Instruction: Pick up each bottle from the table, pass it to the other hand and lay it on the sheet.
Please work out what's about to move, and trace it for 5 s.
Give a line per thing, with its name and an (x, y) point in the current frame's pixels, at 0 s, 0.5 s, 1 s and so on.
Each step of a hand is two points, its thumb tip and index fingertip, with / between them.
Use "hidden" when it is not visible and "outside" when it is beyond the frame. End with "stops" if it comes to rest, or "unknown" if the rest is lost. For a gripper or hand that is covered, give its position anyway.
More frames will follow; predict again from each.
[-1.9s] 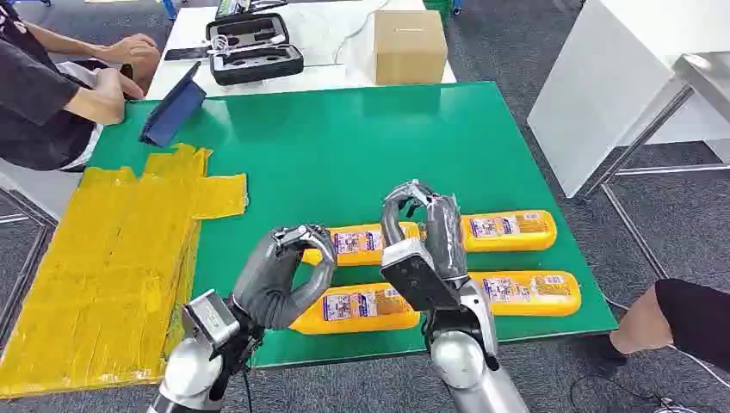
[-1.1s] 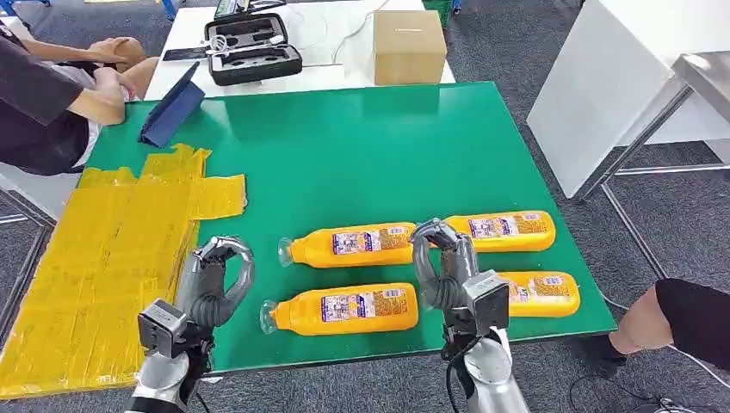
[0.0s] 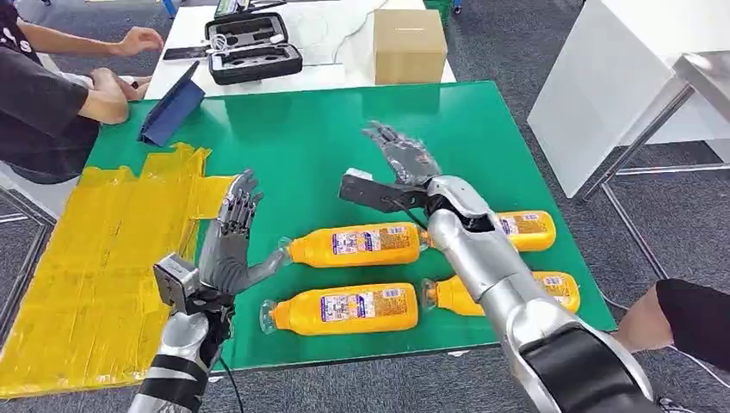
orange bottle: (352, 245) (352, 245) (352, 245) (352, 245) (353, 243) (355, 238) (353, 225) (357, 188) (356, 165) (344, 170) (332, 175)
black phone: (186, 54) (186, 54) (181, 76) (180, 82) (178, 82) (177, 82) (176, 81) (176, 81) (177, 81) (180, 82) (183, 82)
left robot hand: (285, 249)/(251, 170) (286, 244)/(252, 168) (287, 240)/(255, 166) (286, 239)/(253, 165) (282, 238)/(249, 165) (281, 242)/(249, 168) (281, 246)/(250, 172) (279, 237)/(259, 164) (279, 228)/(267, 155) (284, 224)/(268, 150) (289, 220)/(270, 145)
right robot hand: (371, 183)/(363, 131) (348, 226)/(328, 175) (357, 247)/(344, 206) (368, 255)/(358, 216) (379, 256)/(370, 220) (383, 257)/(377, 220) (383, 249)/(380, 207) (374, 228)/(389, 183) (363, 215)/(391, 170) (352, 221)/(379, 175) (341, 226)/(368, 181)
human hand on the right: (151, 48)/(163, 41) (171, 63)/(186, 39) (175, 73)/(194, 57) (174, 82)/(198, 61) (172, 84)/(202, 69) (172, 84)/(202, 70) (171, 84)/(201, 70) (169, 73)/(192, 65) (168, 66)/(187, 62) (170, 69)/(189, 62) (172, 71)/(191, 62)

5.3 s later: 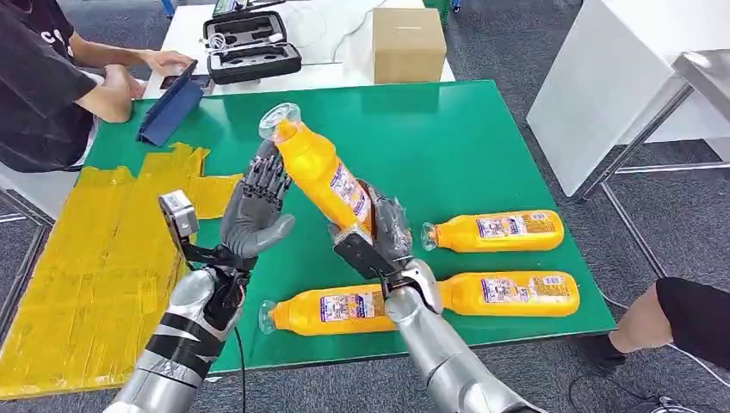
orange bottle: (325, 178) (255, 195) (253, 197) (251, 195) (240, 196) (226, 199) (204, 207) (182, 215) (163, 224) (159, 237) (157, 239)
left robot hand: (292, 218)/(271, 141) (279, 212)/(268, 137) (275, 210)/(263, 143) (270, 204)/(262, 160) (256, 201)/(244, 159) (240, 201)/(226, 161) (216, 213)/(211, 172) (191, 224)/(195, 183) (172, 236)/(182, 196) (175, 245)/(182, 209) (190, 240)/(190, 195)
right robot hand: (334, 229)/(360, 184) (285, 251)/(297, 194) (284, 252)/(295, 196) (281, 251)/(292, 194) (274, 262)/(289, 190) (274, 273)/(291, 187) (299, 284)/(315, 186) (324, 295)/(339, 185) (344, 303)/(358, 185) (344, 300)/(359, 187) (339, 299)/(351, 193)

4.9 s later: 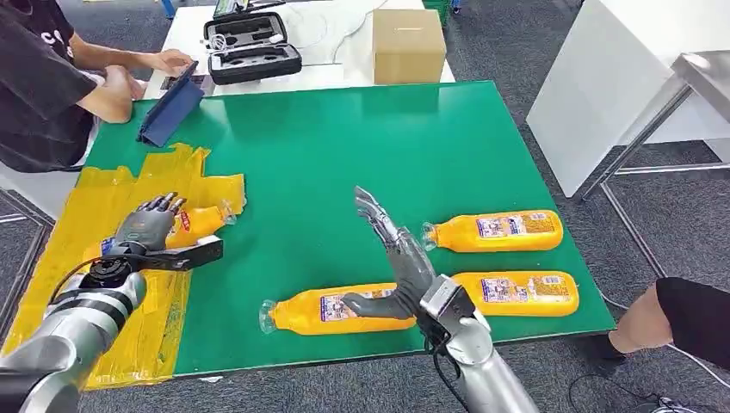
orange bottle: (157, 238) (157, 240) (157, 243) (157, 243) (158, 243) (159, 243) (160, 243) (160, 242) (159, 243) (159, 243) (164, 223)
orange bottle: (343, 309) (343, 309) (341, 309) (342, 307) (347, 295) (357, 279) (363, 267) (363, 256) (359, 234) (371, 213) (368, 208)
left robot hand: (182, 242)/(185, 199) (216, 232)/(210, 181) (240, 226)/(229, 164) (250, 228)/(215, 149) (248, 225)/(211, 143) (256, 223)/(216, 140) (261, 224)/(222, 141) (261, 225)/(223, 142) (261, 226)/(221, 143) (268, 230)/(237, 150) (271, 246)/(271, 163)
right robot hand: (342, 299)/(356, 188) (327, 305)/(332, 217) (326, 324)/(313, 253) (332, 319)/(326, 253) (340, 316)/(333, 254) (350, 306)/(343, 249) (358, 294)/(350, 243) (359, 284)/(357, 233) (355, 265)/(368, 214) (363, 246)/(389, 194) (359, 241)/(389, 188)
human hand on the left: (133, 80)/(144, 91) (133, 80)/(144, 91) (133, 80)/(144, 91) (133, 80)/(144, 91) (134, 80)/(144, 92) (135, 81)/(145, 92) (137, 82)/(147, 93) (137, 82)/(147, 93) (136, 80)/(145, 91) (142, 86)/(143, 98) (160, 196)/(156, 227)

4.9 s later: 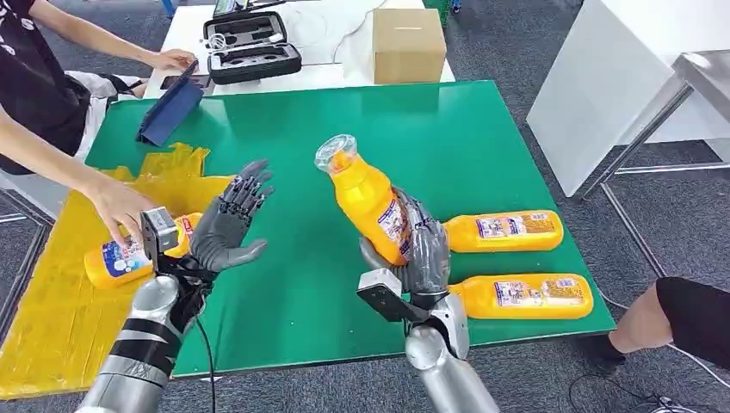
orange bottle: (157, 244) (192, 139) (210, 103) stops
orange bottle: (372, 206) (355, 214) (294, 224) (278, 220) (270, 216) (260, 214) (221, 211) (182, 209) (170, 222) (158, 236) (157, 238)
left robot hand: (267, 242)/(266, 161) (286, 261)/(290, 170) (305, 256)/(316, 164) (302, 252)/(316, 177) (301, 248)/(308, 183) (291, 242)/(288, 185) (243, 230)/(246, 180) (196, 219)/(203, 176) (189, 232)/(189, 188) (182, 245)/(174, 201) (188, 245)/(181, 202)
right robot hand: (362, 240)/(392, 187) (348, 246)/(374, 193) (299, 266)/(316, 200) (285, 267)/(299, 196) (275, 269)/(289, 191) (276, 271)/(295, 184) (315, 275)/(342, 182) (354, 278)/(390, 180) (373, 272)/(411, 179) (392, 265)/(432, 177) (395, 261)/(431, 177)
human hand on the left: (154, 213)/(141, 245) (186, 127)/(212, 153) (198, 104)/(232, 108) (124, 76)/(139, 82) (98, 71)/(106, 79) (101, 80)/(110, 90) (100, 84)/(109, 93) stops

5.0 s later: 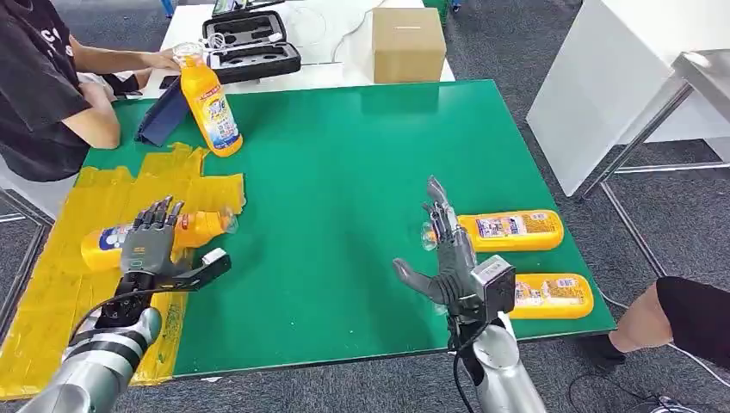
orange bottle: (157, 238) (163, 243) (163, 243) (164, 243) (167, 240) (176, 234) (182, 159) (169, 113) (172, 108) stops
orange bottle: (496, 232) (496, 232) (496, 232) (496, 232) (499, 232) (505, 235) (506, 233) (512, 236) (521, 236) (525, 234) (463, 191)
left robot hand: (188, 245)/(181, 202) (236, 229)/(186, 176) (236, 226)/(180, 157) (234, 260)/(205, 178) (243, 265)/(226, 185) (250, 262)/(237, 187) (255, 261)/(242, 189) (257, 259)/(243, 188) (259, 254)/(245, 185) (259, 252)/(244, 186) (284, 253)/(270, 181)
right robot hand: (395, 261)/(431, 177) (391, 258)/(431, 185) (420, 253)/(447, 186) (489, 238)/(506, 196) (525, 246)/(540, 209) (526, 248)/(542, 206) (503, 247)/(515, 199) (501, 252)/(506, 208) (512, 253)/(515, 218) (511, 251)/(519, 217) (453, 217)/(460, 162)
human hand on the left: (100, 86)/(113, 96) (100, 86)/(113, 96) (100, 86)/(113, 96) (105, 84)/(118, 95) (117, 116)/(124, 134) (136, 193)/(125, 232) (158, 152)/(174, 189) (171, 145)/(197, 163) (164, 130)/(175, 143) (107, 82)/(119, 95) (105, 83)/(117, 96)

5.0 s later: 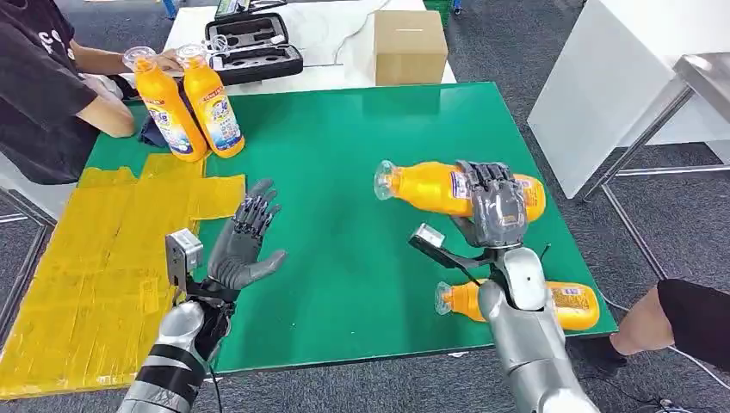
orange bottle: (463, 191) (452, 148) (402, 156) (358, 163) (337, 169) (316, 175) (299, 189) (274, 187) (247, 181) (219, 184) (190, 198)
left robot hand: (284, 253)/(270, 181) (307, 224)/(295, 144) (321, 220)/(313, 138) (331, 216)/(324, 134) (327, 214)/(311, 139) (323, 211)/(299, 144) (310, 217)/(305, 142) (292, 208)/(275, 146) (273, 195)/(236, 151) (250, 193)/(212, 159) (221, 207)/(211, 171)
right robot hand: (453, 217)/(460, 162) (419, 169)/(474, 157) (376, 178)/(428, 161) (338, 187)/(386, 164) (321, 194)/(366, 168) (303, 201)/(346, 171) (292, 219)/(324, 179) (298, 234)/(324, 181) (308, 247)/(330, 182) (329, 255)/(353, 181) (366, 253)/(404, 176)

